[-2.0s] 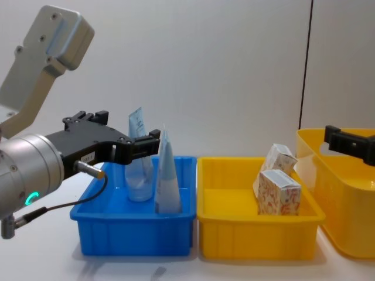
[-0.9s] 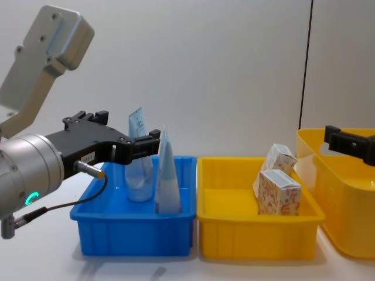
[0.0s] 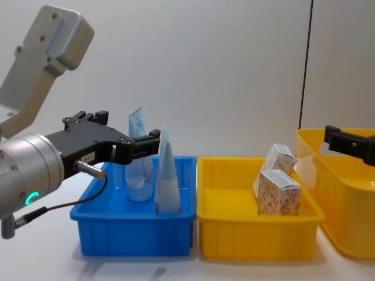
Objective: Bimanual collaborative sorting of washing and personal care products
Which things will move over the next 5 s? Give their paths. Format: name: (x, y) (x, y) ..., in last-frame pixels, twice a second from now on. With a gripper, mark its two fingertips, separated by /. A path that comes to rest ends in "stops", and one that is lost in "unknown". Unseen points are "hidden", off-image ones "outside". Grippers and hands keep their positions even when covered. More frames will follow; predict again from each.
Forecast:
light blue and white cleanser tube: (168, 173) (168, 173) (168, 173) (168, 173) (167, 172) (163, 170) (159, 166) (154, 152) (152, 132) (167, 88) (202, 95)
left gripper: (104, 119)/(157, 141) (114, 131)/(165, 150) (132, 153)/(180, 168) (142, 166)/(188, 178) (140, 168)/(183, 178) (148, 167)/(180, 171) (159, 162)/(174, 165) (153, 142)/(167, 145) (151, 118)/(164, 120) (166, 74)/(179, 76) (203, 81)/(216, 82)

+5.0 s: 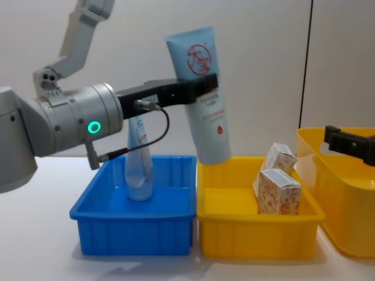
light blue and white cleanser tube: (202, 95) (221, 111) (227, 117) (228, 119) (229, 119) (229, 119) (229, 119) (227, 120) (226, 122) (253, 109) (316, 75)
left gripper: (203, 81)/(216, 82) (223, 96)/(237, 97) (229, 101)/(243, 102) (231, 102)/(244, 103) (231, 103)/(245, 104) (231, 103)/(245, 104) (231, 103)/(245, 104) (231, 103)/(245, 104) (225, 103)/(252, 104) (219, 102)/(258, 105) (219, 102)/(258, 105)
right gripper: (328, 135)/(374, 120) (326, 135)/(374, 120) (305, 139)/(356, 129) (273, 156)/(321, 140) (242, 162)/(288, 144) (221, 167)/(266, 149) (203, 174)/(247, 156) (201, 173)/(232, 162) (199, 174)/(230, 164) (226, 162)/(258, 151) (287, 126)/(320, 117)

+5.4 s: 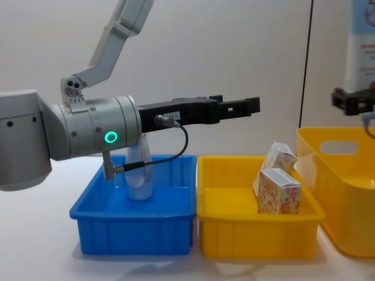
light blue and white cleanser tube: (367, 47) hidden hidden hidden (373, 149) (369, 178) (367, 185) stops
left gripper: (219, 102)/(258, 105) (219, 102)/(258, 105) (219, 102)/(258, 105) (219, 102)/(258, 105) (219, 102)/(258, 105) (219, 102)/(258, 105) (213, 105)/(252, 109) (198, 113)/(239, 120) (183, 121)/(225, 131) (154, 121)/(200, 135) (124, 120)/(174, 139)
right gripper: (335, 97)/(369, 90) (359, 119)/(373, 112) (373, 139)/(374, 131) (369, 150)/(374, 140) (365, 154)/(374, 140) (361, 151)/(374, 136) (357, 143)/(374, 128) (351, 132)/(374, 117) (346, 121)/(374, 107) (339, 127)/(374, 112) (332, 132)/(374, 117)

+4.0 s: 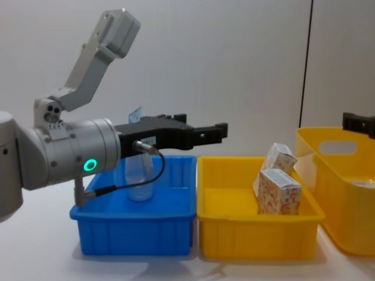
left gripper: (183, 121)/(225, 131) (154, 121)/(200, 135) (124, 120)/(174, 139) (106, 119)/(158, 141) stops
right gripper: (346, 121)/(374, 107) (339, 127)/(374, 112) (332, 132)/(374, 117) (328, 140)/(374, 126) (326, 152)/(374, 139) (316, 172)/(367, 161) (293, 191)/(344, 179) (276, 196)/(326, 184) (262, 195)/(313, 185) (254, 195)/(305, 186) (262, 193)/(297, 187)

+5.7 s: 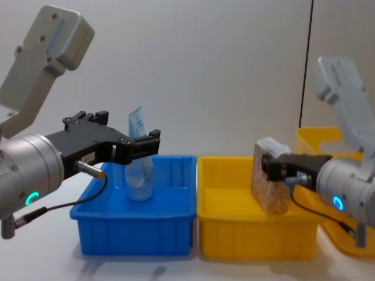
orange and white patterned soap box: (271, 175) (291, 107) (336, 67) hidden hidden hidden hidden hidden hidden hidden hidden
right gripper: (265, 163)/(291, 159) (287, 94)/(313, 91) (337, 53)/(354, 49) outside outside outside outside outside outside outside (353, 119)/(374, 105)

